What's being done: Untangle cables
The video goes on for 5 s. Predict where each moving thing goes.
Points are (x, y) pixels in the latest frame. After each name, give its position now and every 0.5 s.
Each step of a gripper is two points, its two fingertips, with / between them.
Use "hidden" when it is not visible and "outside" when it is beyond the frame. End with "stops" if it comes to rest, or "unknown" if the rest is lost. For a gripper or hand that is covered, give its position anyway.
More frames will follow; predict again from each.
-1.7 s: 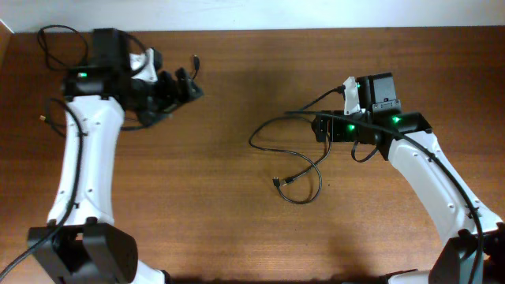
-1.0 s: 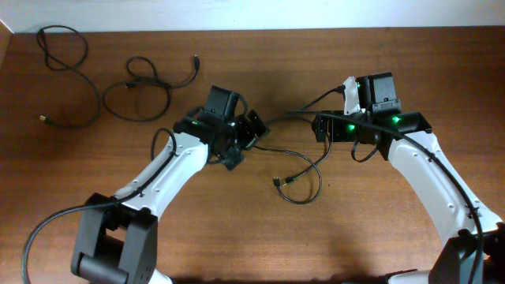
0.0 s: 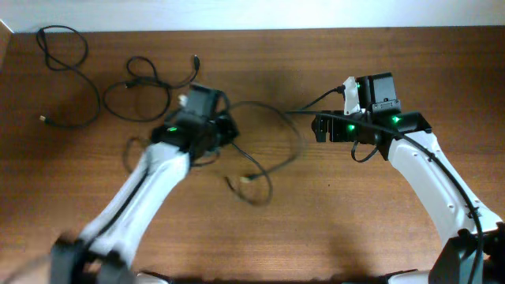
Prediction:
black cable: (263, 153) (100, 181) (83, 188) (92, 184) (89, 180) stops
robot's left gripper: (231, 130)/(231, 130) (44, 136)/(44, 136) (53, 153)/(53, 153) (53, 172)/(54, 171) (62, 191)/(66, 177) (74, 186)/(88, 147) (125, 140)/(167, 128) (112, 202)/(160, 192) (129, 262)/(174, 248) (129, 280)/(176, 278) (130, 271)/(177, 275)

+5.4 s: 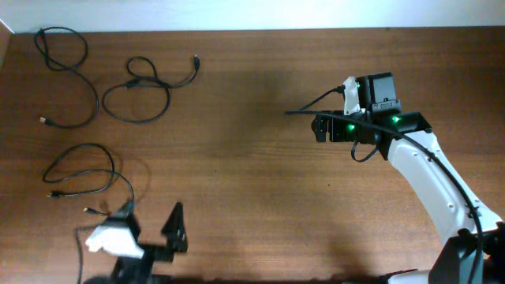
robot's left gripper: (133, 201)/(178, 203) (145, 172)/(185, 171) (148, 172)/(189, 174) stops
robot's right gripper: (314, 126)/(348, 125) (314, 126)/(348, 125) (314, 126)/(348, 125) (314, 126)/(348, 125) (317, 128)/(352, 127) (377, 123)/(422, 129) (387, 156)/(432, 161) (379, 165)/(424, 167) (368, 170)/(410, 170) stops

